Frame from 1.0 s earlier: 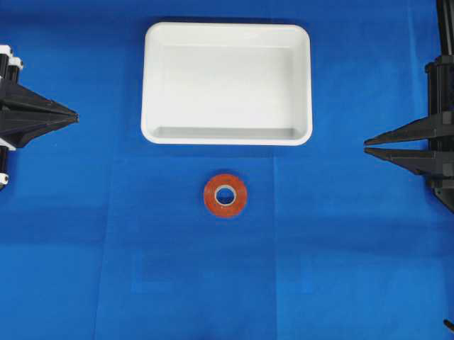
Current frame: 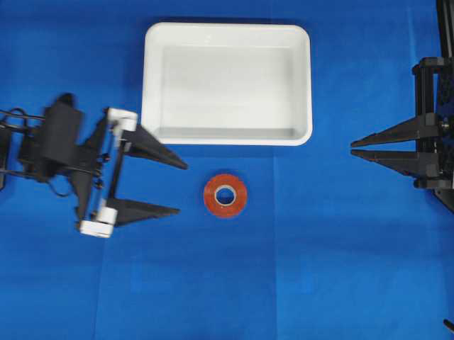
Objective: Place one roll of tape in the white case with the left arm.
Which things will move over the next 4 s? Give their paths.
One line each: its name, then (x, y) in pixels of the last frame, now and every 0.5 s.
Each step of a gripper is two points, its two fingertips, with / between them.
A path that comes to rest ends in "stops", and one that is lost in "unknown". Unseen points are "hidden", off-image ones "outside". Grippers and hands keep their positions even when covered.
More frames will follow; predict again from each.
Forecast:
orange tape roll: (225, 195) (225, 195) (225, 195) (224, 194) (226, 174) (221, 104) stops
robot's left gripper: (186, 164)/(176, 215) (218, 184)/(214, 231) (223, 193)/(221, 235) (223, 205)/(222, 220) (226, 182)/(225, 199) (226, 110)/(227, 125) (223, 103)/(226, 122) (214, 88)/(219, 127) (193, 112)/(192, 157)
robot's right gripper: (357, 129)/(357, 129) (350, 131)/(350, 131) (349, 133)/(349, 133) (349, 133)/(349, 133) (347, 134)/(347, 134) (342, 136)/(342, 136) stops

